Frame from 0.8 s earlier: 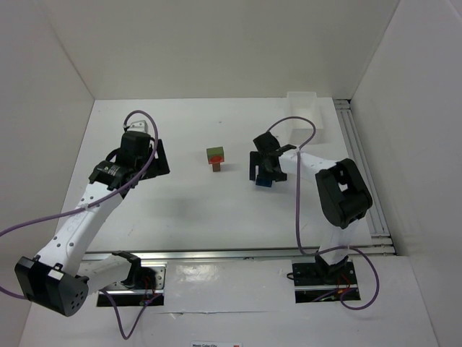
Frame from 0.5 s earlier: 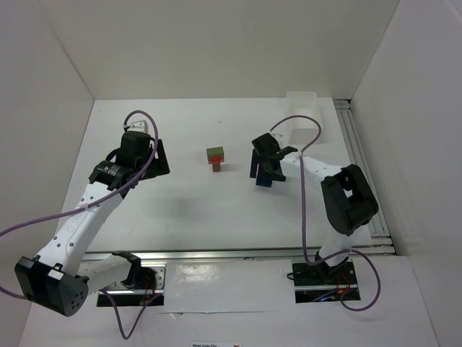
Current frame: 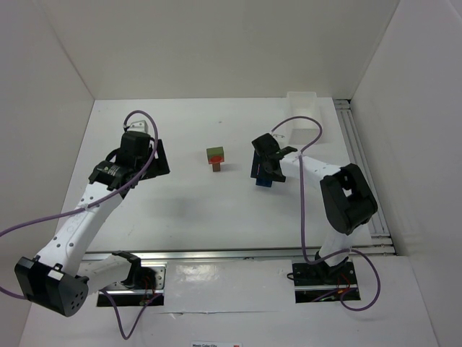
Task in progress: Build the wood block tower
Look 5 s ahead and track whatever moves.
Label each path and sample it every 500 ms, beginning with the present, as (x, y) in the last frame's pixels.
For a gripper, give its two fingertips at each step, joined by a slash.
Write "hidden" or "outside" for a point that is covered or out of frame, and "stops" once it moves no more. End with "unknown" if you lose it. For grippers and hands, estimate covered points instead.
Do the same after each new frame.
blue crenellated block: (264, 180) (264, 178) (255, 168) (230, 151) (215, 142) (215, 145) stops
robot's right gripper: (257, 176)/(275, 179) (258, 179)/(274, 181) (246, 160)/(263, 161) (218, 141)/(235, 141) (207, 141)/(224, 139) (209, 147)/(226, 144) stops

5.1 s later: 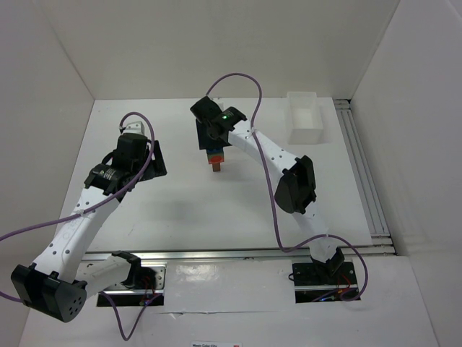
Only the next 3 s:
robot's right gripper: (206, 147)/(223, 145) (204, 148)/(225, 145) (206, 150)/(225, 147) (205, 151)/(227, 148) (204, 146)/(227, 143) (252, 128)/(280, 133) (286, 171)/(311, 179)

